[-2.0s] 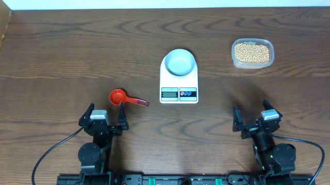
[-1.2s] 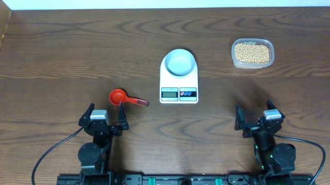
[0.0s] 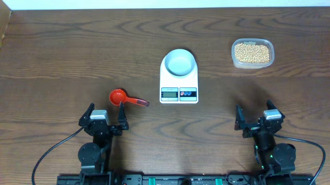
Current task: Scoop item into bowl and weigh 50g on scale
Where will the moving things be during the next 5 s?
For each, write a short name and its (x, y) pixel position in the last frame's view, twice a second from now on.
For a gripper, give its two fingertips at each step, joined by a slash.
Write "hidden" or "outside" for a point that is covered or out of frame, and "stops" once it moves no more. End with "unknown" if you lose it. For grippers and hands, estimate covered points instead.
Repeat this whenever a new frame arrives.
robot's left gripper: (95, 104)/(122, 104) (95, 104)/(122, 104) (95, 104)/(122, 104) (94, 104)/(121, 104) (92, 105)/(119, 104) (92, 105)/(119, 104) (90, 103)/(118, 102) (87, 92)/(116, 90) (84, 82)/(114, 80) (72, 90)/(101, 81) (81, 86)/(109, 79)

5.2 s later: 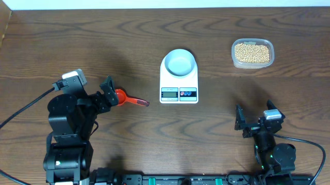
red measuring scoop: (127, 99) (127, 99) (127, 99) (127, 99) (127, 99) (127, 99) (127, 99) (127, 99) (125, 94) (121, 88) (114, 83)
robot's left gripper: (82, 85)/(110, 78) (85, 98)/(109, 85) (95, 108)/(111, 92) (105, 111)/(115, 97) (107, 105)/(114, 96) (112, 105)/(116, 98) (113, 106)/(115, 103) (115, 103)/(115, 103) (116, 103)/(116, 103) (107, 93)/(107, 92) (98, 87)/(99, 86)

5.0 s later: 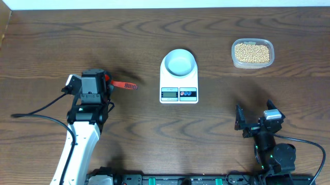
red measuring scoop: (114, 83) (114, 81) (118, 78) (123, 75) (126, 71) (121, 71) (121, 71) (124, 72) (127, 68) (131, 68) (139, 68)
robot's left gripper: (98, 87)/(99, 86) (95, 85)/(96, 84) (102, 84)/(102, 83) (112, 77)/(112, 77) (111, 76)/(111, 76) (105, 76)/(105, 76) (106, 77)/(106, 76) (110, 77)/(110, 76) (111, 74)/(112, 73) (115, 72)/(116, 71) (124, 71)/(124, 70)
robot's right gripper: (238, 105)/(266, 101) (238, 105)/(266, 101) (238, 105)/(266, 101) (238, 105)/(266, 101) (238, 105)/(266, 101) (238, 105)/(266, 101) (235, 105)/(263, 99) (229, 106)/(257, 94) (220, 93)/(245, 80) (205, 92)/(221, 71) (204, 93)/(217, 71)

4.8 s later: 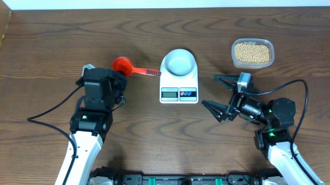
red measuring scoop: (136, 69) (143, 66) (153, 65) (165, 66) (169, 68) (172, 69) (174, 71) stops
robot's left gripper: (122, 72)/(122, 71) (127, 70)/(127, 70) (140, 65)/(140, 64) (152, 66)/(153, 65) (156, 67)/(156, 67) (158, 68)/(159, 68) (161, 70)/(162, 69) stops
robot's right gripper: (203, 100)/(214, 78) (201, 70)/(215, 55) (183, 82)/(189, 70) (181, 81)/(187, 70) (182, 79)/(186, 71) (183, 77)/(185, 73) (184, 76)/(185, 74) stops

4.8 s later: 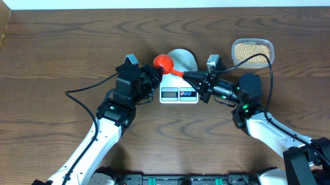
red measuring scoop: (174, 70) (174, 71) (184, 58) (197, 41) (215, 38) (233, 50) (237, 62) (238, 61) (239, 59) (240, 57) (241, 57)
robot's left gripper: (162, 68)/(162, 67) (161, 68)/(162, 67) (159, 71)/(163, 64) (145, 86)/(154, 71) (138, 92)/(150, 75) (126, 90)/(137, 72) (127, 86)/(140, 70) (144, 84)/(154, 79) (154, 80)/(155, 80) (165, 81)/(165, 81) (175, 87)/(176, 87)
robot's right gripper: (184, 76)/(184, 75) (184, 76)/(184, 76) (191, 68)/(191, 68) (207, 48)/(207, 48) (212, 44)/(212, 44) (249, 57)/(249, 57) (246, 70)/(246, 70) (247, 67)/(247, 67) (249, 64)/(249, 64) stops

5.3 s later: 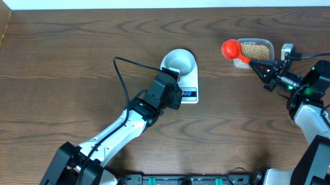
red measuring scoop: (241, 57) (241, 57) (241, 57) (241, 57) (241, 57) (241, 57) (242, 56) (242, 56) (244, 54) (247, 52) (251, 49)
robot's left gripper: (178, 89)/(178, 89) (182, 90)/(183, 90) (186, 91)/(186, 91) (185, 92)/(185, 93) (182, 90)/(183, 91) (183, 92)/(184, 92) (184, 92)/(184, 92) (184, 92)/(184, 92) (184, 90)/(184, 90) (183, 91)/(183, 91) (183, 92)/(183, 93)
robot's right gripper: (250, 62)/(250, 62) (250, 62)/(250, 62) (250, 62)/(250, 62) (250, 62)/(250, 62) (250, 62)/(250, 62) (250, 62)/(250, 62) (250, 62)/(250, 62) (250, 62)/(250, 62) (251, 61)/(251, 61) (255, 57)/(255, 57) (258, 55)/(258, 55)

